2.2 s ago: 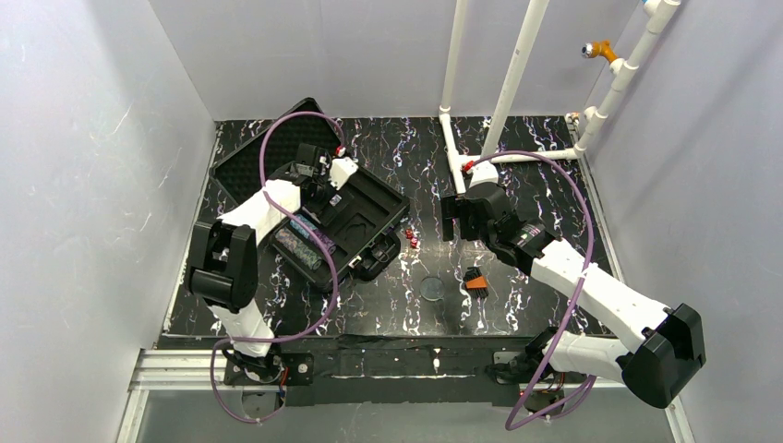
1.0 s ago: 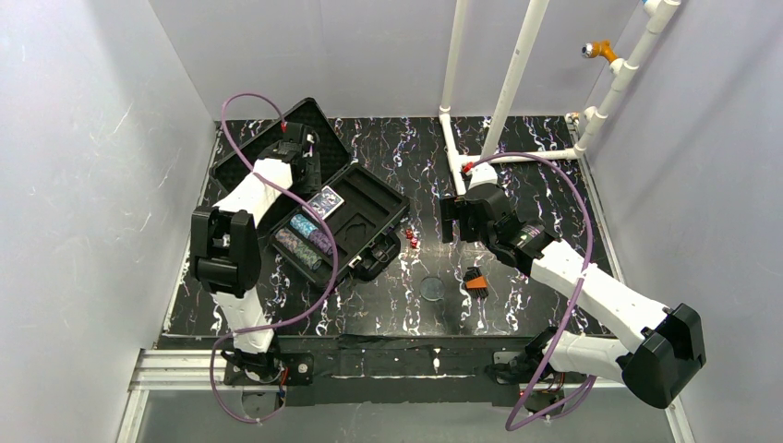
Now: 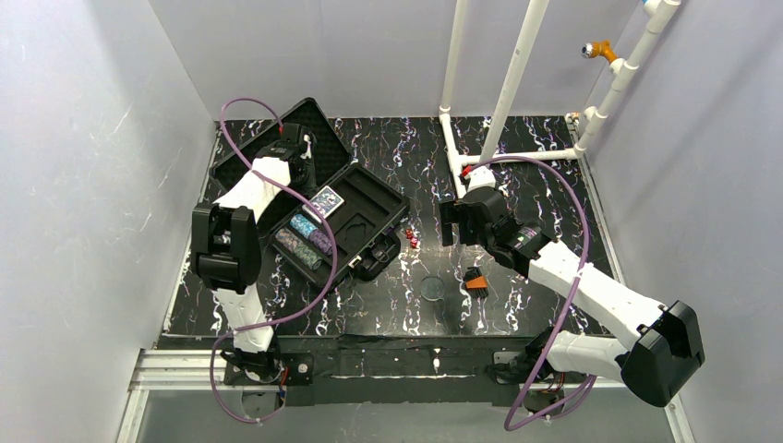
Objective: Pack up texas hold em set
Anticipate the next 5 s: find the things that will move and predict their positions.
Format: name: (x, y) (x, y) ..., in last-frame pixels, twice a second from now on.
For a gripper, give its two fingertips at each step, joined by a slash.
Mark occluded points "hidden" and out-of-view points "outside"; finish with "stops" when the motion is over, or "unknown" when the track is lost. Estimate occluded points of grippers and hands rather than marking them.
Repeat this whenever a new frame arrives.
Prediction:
robot's left gripper: (306, 196)/(312, 196) (309, 198)/(316, 198) (306, 208)/(325, 207) (310, 197)/(321, 196) (319, 199)/(326, 198) (318, 200)/(327, 199) (295, 198)/(330, 198) (290, 224)/(325, 225) (279, 215)/(315, 217) (272, 216)/(309, 217) (271, 216)/(308, 217)
robot's right gripper: (445, 228)/(481, 221) (445, 227)/(481, 221) (446, 229)/(482, 223) (444, 229)/(480, 223) (444, 229)/(480, 223) (445, 229)/(480, 223) (439, 232)/(474, 226) (432, 246)/(465, 240) (428, 264)/(459, 259) (418, 283)/(449, 277) (418, 292)/(446, 285)

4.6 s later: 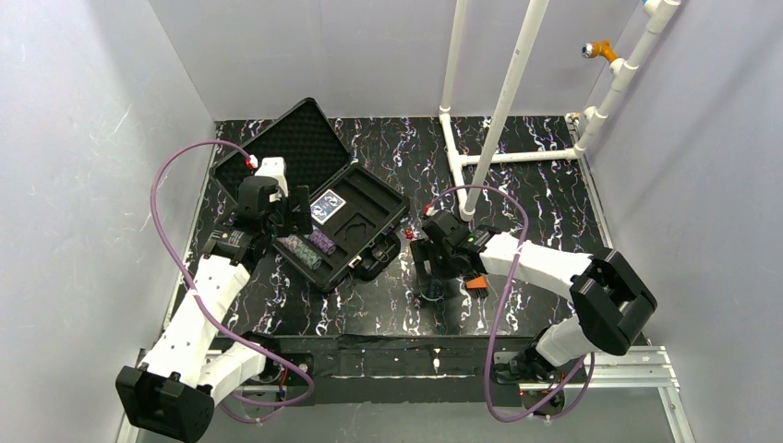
clear round dealer button: (432, 288) (432, 288) (432, 288) (429, 286) (427, 285) (423, 281) (402, 261) (364, 230) (341, 216) (335, 210) (333, 208)
robot's left gripper: (272, 216)/(309, 217) (271, 216)/(308, 217) (271, 216)/(308, 217) (269, 216)/(307, 217) (269, 215)/(306, 216) (269, 215)/(306, 216) (266, 215)/(304, 215) (256, 216)/(295, 215) (243, 217)/(283, 212) stops
robot's right gripper: (419, 281)/(450, 274) (417, 293)/(446, 285) (420, 292)/(446, 284) (415, 291)/(439, 282) (415, 291)/(438, 282) (412, 285)/(435, 274) (386, 254)/(410, 242) (348, 231)/(371, 219) (325, 218)/(347, 206) (327, 212)/(348, 202) (322, 208)/(344, 198)

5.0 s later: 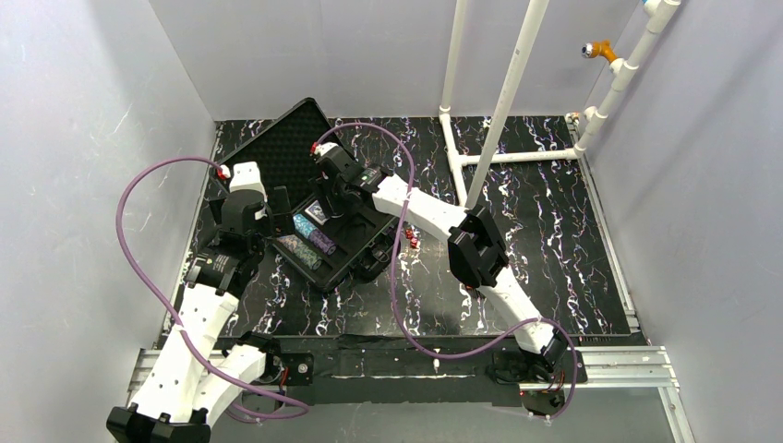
robot's left gripper: (245, 216)/(285, 212) (246, 216)/(286, 212) (247, 216)/(287, 212) (247, 216)/(287, 212) (248, 216)/(288, 213) (250, 211)/(289, 209) (245, 178)/(284, 175) (217, 141)/(250, 130) (205, 145)/(222, 130) (216, 138)/(224, 129) (232, 156)/(238, 150)
robot's right gripper: (324, 211)/(346, 200) (319, 207)/(341, 197) (318, 208)/(339, 197) (313, 209)/(339, 196) (316, 196)/(345, 181) (356, 213)/(388, 198) (381, 239)/(413, 225) (391, 250)/(422, 236) (397, 265)/(427, 252) (395, 271)/(424, 259) (395, 277)/(424, 266)

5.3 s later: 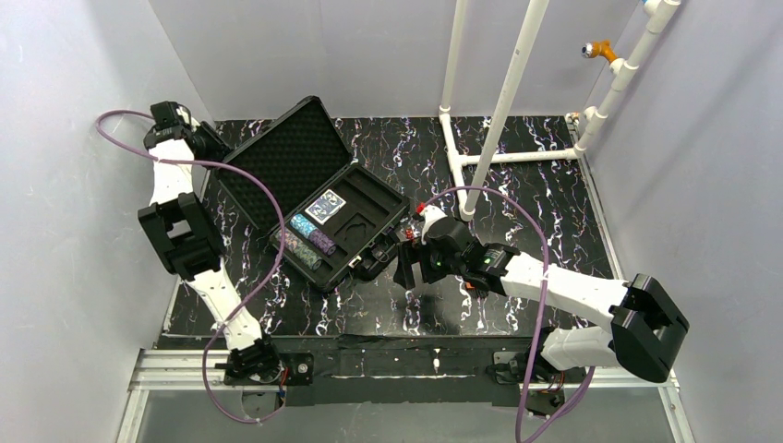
black poker case: (316, 196) (317, 196) (318, 196) (325, 201) (331, 208) (334, 217) (337, 222) stops
robot's left gripper: (236, 160)/(241, 154) (237, 155)/(242, 150) (242, 156)/(248, 150) (255, 170)/(261, 164) (268, 188)/(275, 182) (274, 193)/(281, 187) (279, 202)/(289, 195) (291, 205)/(310, 197) (305, 208)/(325, 204) (316, 216)/(336, 217) (330, 232)/(346, 234)
robot's right gripper: (395, 278)/(423, 266) (377, 275)/(402, 266) (334, 235)/(338, 234) (306, 214)/(310, 212) (297, 209)/(301, 208) (313, 222)/(326, 219) (339, 223)/(363, 214) (348, 229)/(378, 218) (363, 214)/(394, 204) (372, 228)/(402, 215) (385, 247)/(415, 234)

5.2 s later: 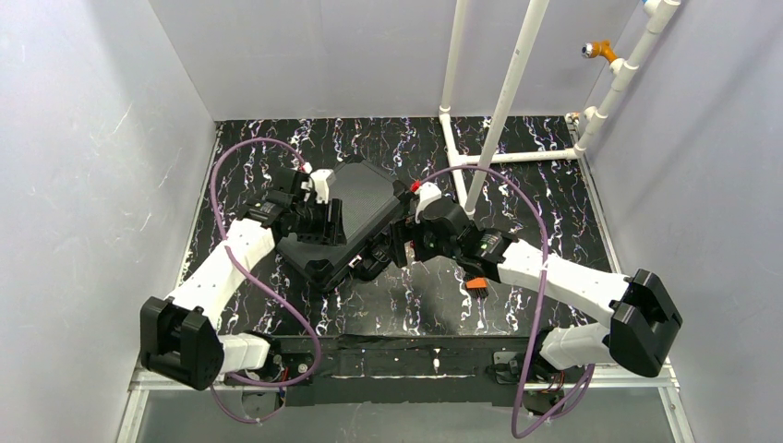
robot's left gripper: (332, 238)/(347, 241) (335, 247)/(345, 249) (335, 248)/(340, 249) (340, 255)/(343, 255) stops
robot's right gripper: (388, 252)/(418, 239) (391, 261)/(421, 250) (392, 268)/(421, 259) (395, 274)/(423, 269) (400, 273)/(416, 272) (391, 264)/(399, 264) (385, 256)/(391, 256) (379, 251)/(384, 251) (375, 248)/(378, 248) stops

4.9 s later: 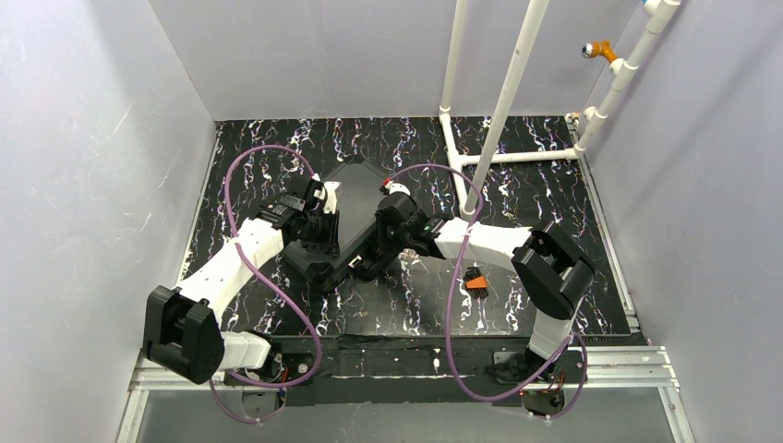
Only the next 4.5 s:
robot's right gripper: (374, 244)/(378, 244) (368, 235)/(373, 234) (365, 215)/(370, 214) (383, 220)/(386, 220) (381, 237)/(381, 237) (377, 240)/(377, 240) (378, 245)/(378, 245) stops

